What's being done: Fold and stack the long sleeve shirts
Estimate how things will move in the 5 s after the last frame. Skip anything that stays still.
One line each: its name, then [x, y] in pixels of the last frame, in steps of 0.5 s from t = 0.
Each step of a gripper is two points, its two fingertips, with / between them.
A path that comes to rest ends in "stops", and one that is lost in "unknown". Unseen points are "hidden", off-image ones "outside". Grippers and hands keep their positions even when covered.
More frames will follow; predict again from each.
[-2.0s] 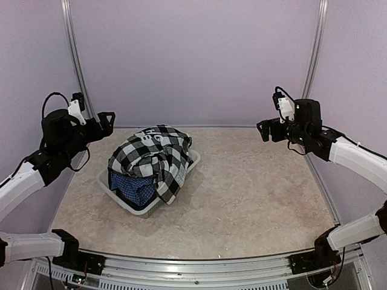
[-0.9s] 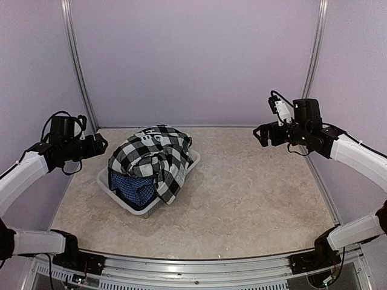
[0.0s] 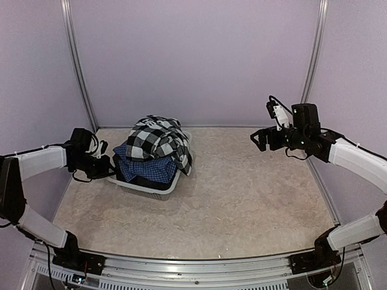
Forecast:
black and white plaid shirt: [160, 141] [144, 134] [130, 129] [133, 120] [136, 116] [136, 116] [136, 116] [136, 116] [133, 109] [217, 116] [226, 201]
white laundry basket: [150, 169] [140, 163] [131, 160] [138, 143] [142, 134] [147, 133] stops
blue checked shirt: [145, 164] [138, 155] [132, 150] [150, 129] [153, 121] [151, 123] stops
robot's left gripper: [113, 173]/[115, 173] [106, 179]/[108, 177] [105, 177]/[109, 170] [147, 155]/[157, 143] [154, 149]/[168, 138] [139, 110]/[158, 104] [143, 111]/[162, 112] [144, 112]/[150, 113] [145, 96]/[145, 96] [182, 48]/[183, 48] [186, 149]/[206, 157]
robot's right gripper: [251, 137]/[271, 131] [250, 138]/[270, 133] [250, 138]/[269, 133] [249, 139]/[269, 133] [249, 140]/[268, 135] [247, 144]/[266, 138] [244, 148]/[263, 142] [242, 152]/[261, 146] [245, 146]/[265, 141] [253, 119]/[271, 112] [269, 130]/[292, 126]

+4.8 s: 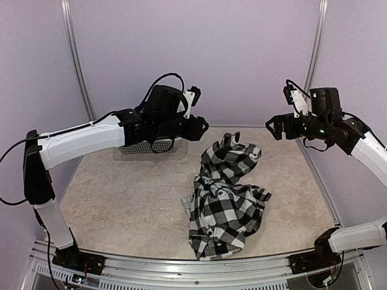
black and white plaid shirt: [225, 199] [228, 205] [228, 205] [228, 205] [217, 191] [209, 181] [206, 180] [198, 170] [202, 154] [197, 174] [199, 184]
robot's left gripper: [193, 123]/[208, 127] [204, 187]/[220, 206] [245, 228]/[251, 253] [238, 238]/[239, 248] [196, 160]/[197, 161] [185, 128]/[186, 128] [180, 119]/[181, 119] [162, 109]/[163, 109] [158, 89]/[159, 89] [147, 145]/[148, 145] [126, 144]/[144, 148]
robot's right gripper: [266, 124]/[288, 120] [263, 149]/[285, 144] [262, 148]/[283, 144] [261, 150]/[281, 147] [259, 153]/[276, 149] [247, 161]/[260, 152] [229, 190]/[240, 174] [226, 172]/[226, 172] [263, 80]/[264, 80] [234, 132]/[235, 132] [216, 135]/[216, 135]

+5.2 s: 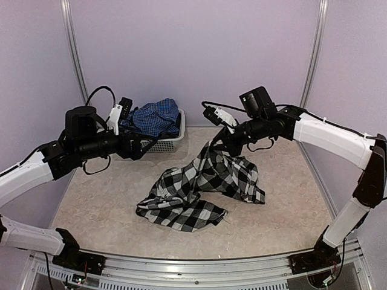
black and white plaid shirt: [201, 188] [201, 187] [198, 185] [193, 183] [185, 182] [182, 182] [181, 182] [180, 182] [180, 182] [180, 179] [186, 156]
robot's left gripper: [140, 132]/[157, 140] [196, 150]/[213, 163] [203, 155]/[205, 156] [164, 118]/[164, 118] [156, 121]/[157, 121] [153, 123]/[153, 123] [148, 122]/[148, 122] [147, 123]/[148, 123] [148, 124]/[148, 124] [140, 125]/[140, 125] [122, 104]/[122, 104]
robot's right gripper: [210, 146]/[210, 146] [208, 143]/[208, 142] [210, 143]/[210, 142] [217, 142]/[230, 131] [220, 175]/[235, 163] [228, 165]/[240, 159] [228, 169]/[235, 165] [232, 167]/[239, 164] [231, 172]/[234, 170] [236, 164]/[237, 164] [267, 111]/[268, 110]

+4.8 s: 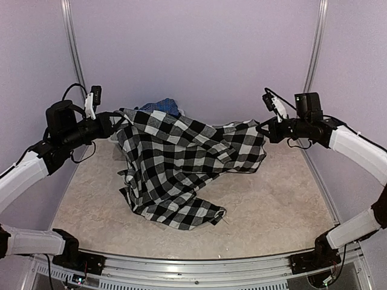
black and white plaid shirt: [183, 162] [193, 144] [193, 156] [197, 183] [196, 174] [195, 168] stops
robot's left gripper: [124, 115]/[124, 115] [114, 81]/[115, 81] [74, 90]/[74, 91] [135, 110]/[136, 110] [146, 124]/[152, 123] [128, 131]/[147, 125] [136, 152]/[155, 151] [156, 204]/[172, 212] [153, 207]/[170, 218] [167, 211]/[179, 224] [181, 212]/[189, 225]
robot's right gripper: [257, 129]/[257, 129] [290, 99]/[291, 98] [339, 100]/[339, 100] [278, 136]/[278, 135] [259, 125]/[264, 125] [257, 137]/[275, 135] [245, 189]/[262, 185] [247, 199]/[266, 196] [250, 194]/[255, 193] [257, 180]/[257, 180] [258, 162]/[259, 162]

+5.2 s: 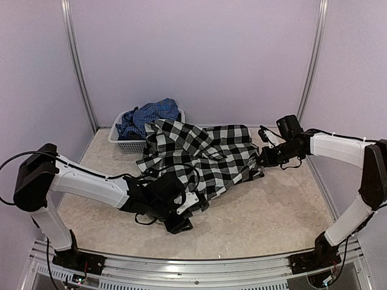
black and white plaid shirt: [195, 166] [195, 166] [196, 167] [198, 171] [205, 188] [206, 192] [208, 194] [207, 194] [201, 197] [193, 201] [193, 201]
robot's left gripper: [185, 215]/[192, 228] [186, 210]/[192, 223] [190, 214]/[192, 217] [193, 210]/[193, 210] [188, 213]/[189, 215] [187, 221]/[188, 230] [181, 199]/[193, 210] [164, 206]/[179, 215] [147, 199]/[163, 203] [142, 186]/[159, 189] [180, 195]/[191, 217]
robot's right gripper: [258, 162]/[258, 162] [258, 163]/[258, 163] [258, 162]/[259, 162] [262, 163]/[262, 163] [265, 170]/[266, 170] [276, 176]/[278, 176] [266, 170]/[282, 170] [253, 189]/[264, 189] [249, 207]/[263, 208] [243, 205]/[259, 204] [243, 194]/[258, 191]

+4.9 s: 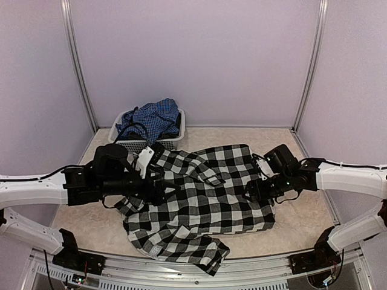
black and white plaid shirt: [193, 201] [193, 201] [193, 201] [193, 200] [193, 191] [193, 190] [193, 188] [193, 187] [193, 187] [193, 187] [191, 184]
robot's left gripper: [165, 175]/[180, 190] [206, 232]/[210, 258] [210, 249]/[210, 268] [204, 239]/[204, 240] [155, 169]/[156, 169] [149, 154]/[150, 154] [151, 147]/[151, 147] [153, 148]/[154, 148] [153, 148]/[153, 148] [152, 148]/[153, 148] [150, 143]/[150, 143]
robot's right gripper: [243, 195]/[258, 193] [244, 189]/[259, 187] [243, 195]/[257, 193] [245, 197]/[260, 194] [255, 199]/[270, 197] [255, 199]/[270, 198] [248, 198]/[260, 193] [234, 198]/[245, 189] [238, 212]/[246, 200] [240, 212]/[244, 205] [242, 204]/[242, 204]

